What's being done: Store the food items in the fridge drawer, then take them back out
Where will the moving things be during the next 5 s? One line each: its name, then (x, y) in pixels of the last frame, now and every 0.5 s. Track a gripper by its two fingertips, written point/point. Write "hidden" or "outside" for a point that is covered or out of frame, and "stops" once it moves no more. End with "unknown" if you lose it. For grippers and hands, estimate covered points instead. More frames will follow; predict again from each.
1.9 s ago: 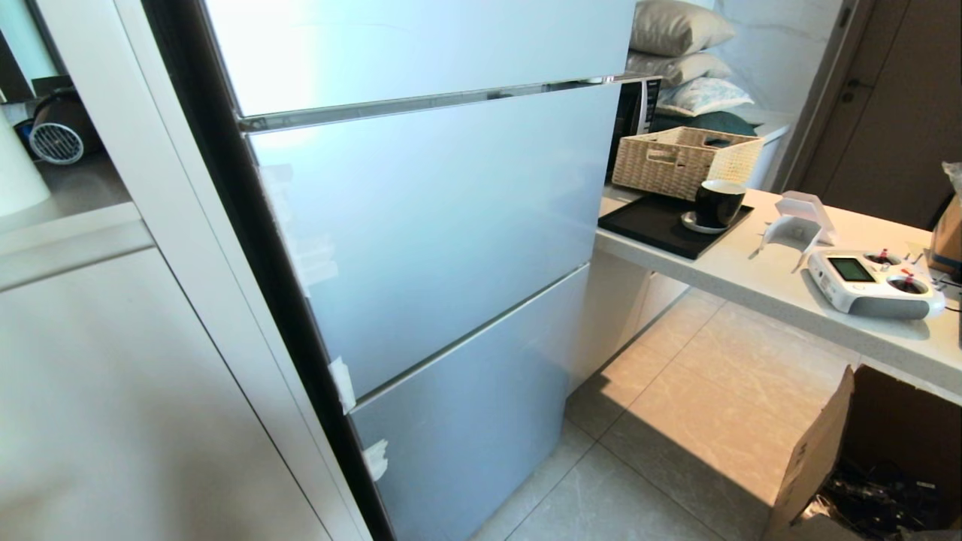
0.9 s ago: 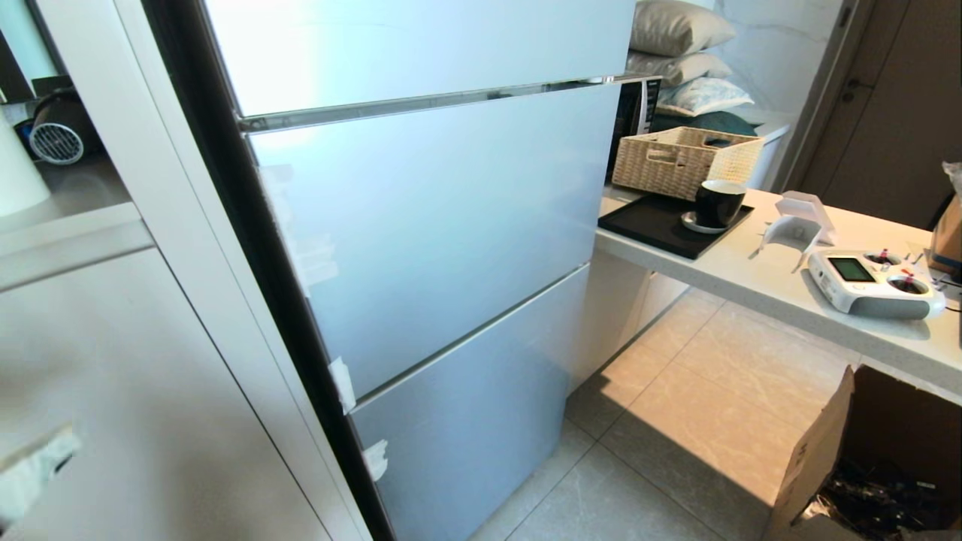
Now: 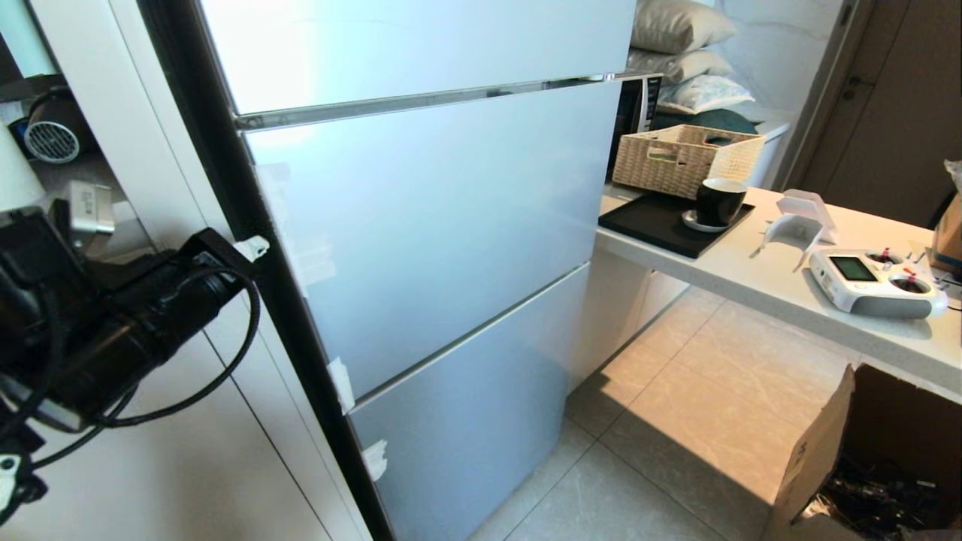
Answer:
silver fridge door: (448, 222) (448, 222) (451, 227) (457, 233) (468, 242) (498, 262) (581, 273) (700, 271) (761, 261) (770, 244) (774, 234)
robot's left gripper: (251, 238)/(253, 236) (269, 236)/(271, 234) (289, 243)/(291, 242) (319, 260)/(321, 258) (352, 276)/(354, 275) (397, 318)/(399, 317) (361, 320)/(362, 319) (118, 286)/(120, 286) outside outside outside

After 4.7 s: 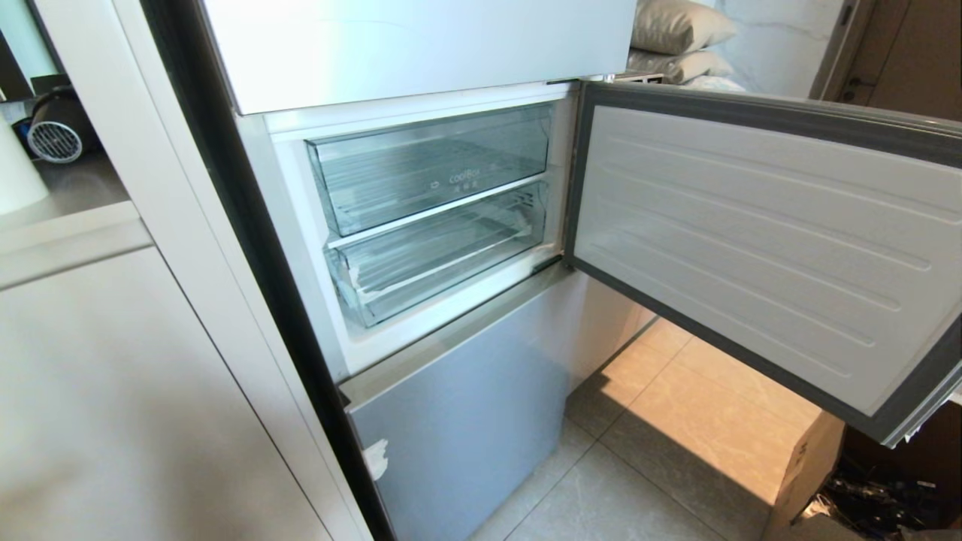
silver fridge door: (774, 236) (774, 231) (774, 227) (784, 225) (815, 230) hidden hidden hidden hidden hidden hidden
clear plastic fridge drawer: (442, 252) (442, 252) (442, 252) (454, 251) (490, 248) (636, 260) (787, 281) (819, 289) stops
robot's right gripper: outside outside outside outside outside outside outside outside (912, 463)/(913, 463) (747, 347)/(769, 348) (710, 306)/(755, 300)

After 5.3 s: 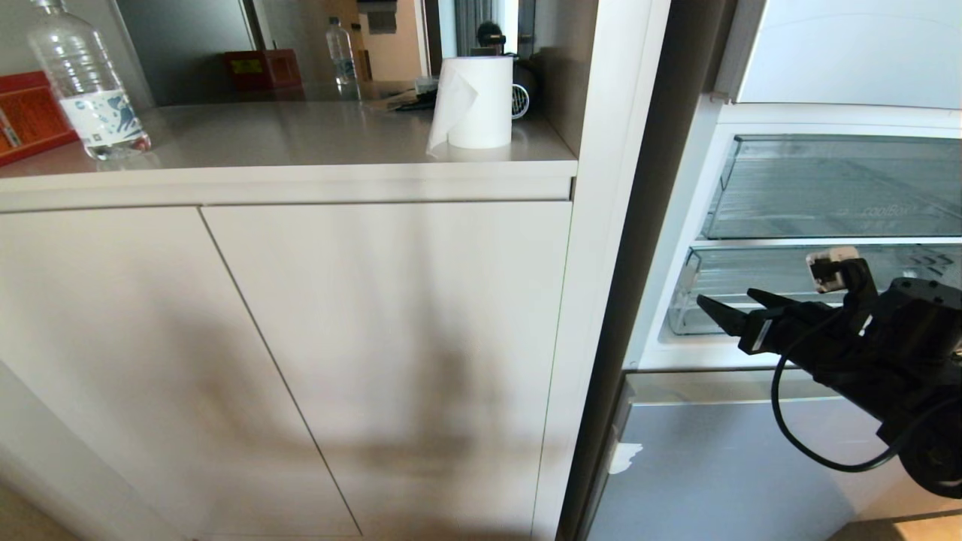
clear plastic fridge drawer: (819, 289) (819, 289) (819, 289) (819, 289) (819, 289) (822, 292) (829, 301) (839, 315) stops
robot's right gripper: (699, 298)/(749, 291) (680, 297)/(733, 288) (683, 287)/(742, 281) (680, 282)/(732, 277) (685, 279)/(688, 279) (683, 283)/(686, 283) (698, 305)/(701, 304) (723, 335)/(727, 334) (737, 367)/(766, 361) (788, 332)/(851, 324) (812, 263)/(894, 263)

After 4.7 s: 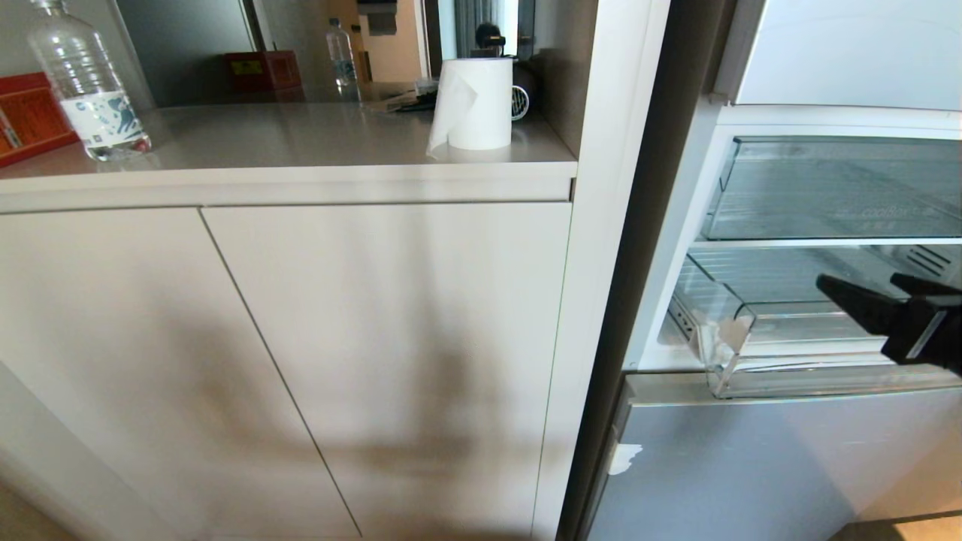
clear plastic fridge drawer: (843, 320) (843, 320) (847, 331) (852, 343) (857, 355) (862, 369) (867, 379) stops
robot's right gripper: (821, 278)/(897, 277) (786, 248)/(866, 248) (760, 278)/(836, 278) (768, 311)/(844, 313) (812, 342)/(896, 343) (853, 364)/(940, 367) (877, 387)/outside (894, 372)/outside outside outside outside

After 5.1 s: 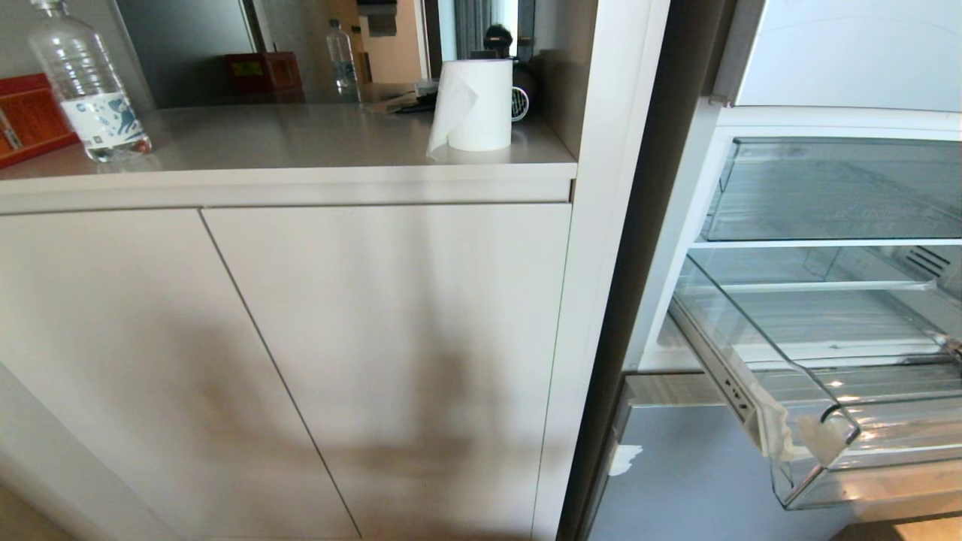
silver fridge door: hidden hidden (941, 263) (865, 242) (801, 229) (753, 221) stops
clear plastic fridge drawer: (866, 377) (862, 375) (800, 349) (649, 315) (541, 306) (463, 304) stops

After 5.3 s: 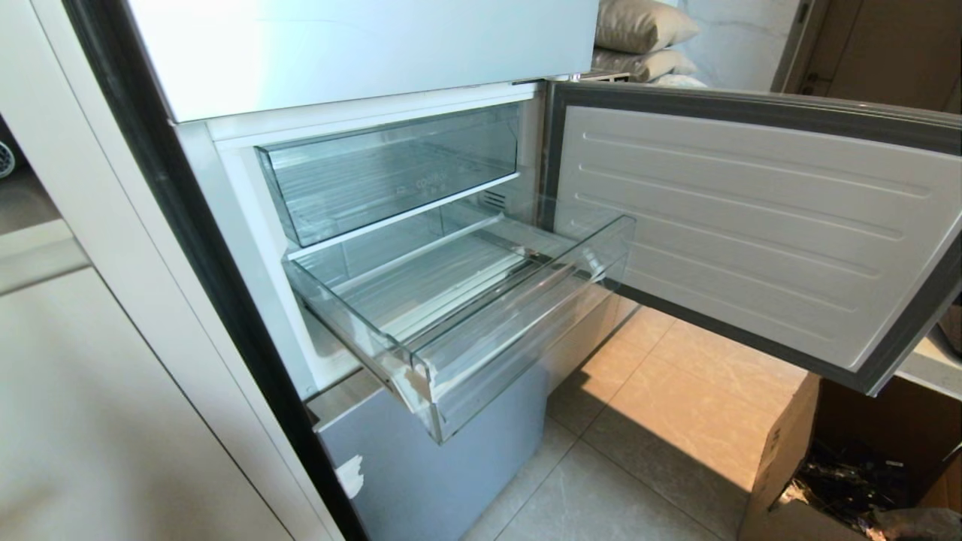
silver fridge door: (753, 221) (753, 221) (753, 221) (753, 221) (753, 221) (753, 221) (753, 221) (748, 220) (802, 231) (866, 244) (916, 255)
clear plastic fridge drawer: (463, 304) (463, 304) (463, 304) (463, 304) (463, 304) (463, 304) (463, 304) (458, 304) (542, 305) (654, 320) (754, 341)
orange food item: hidden hidden hidden hidden hidden (932, 499) (911, 538) (909, 538) (935, 538) (939, 538) (917, 538)
robot's right gripper: outside outside outside outside outside (929, 520)/outside outside stops

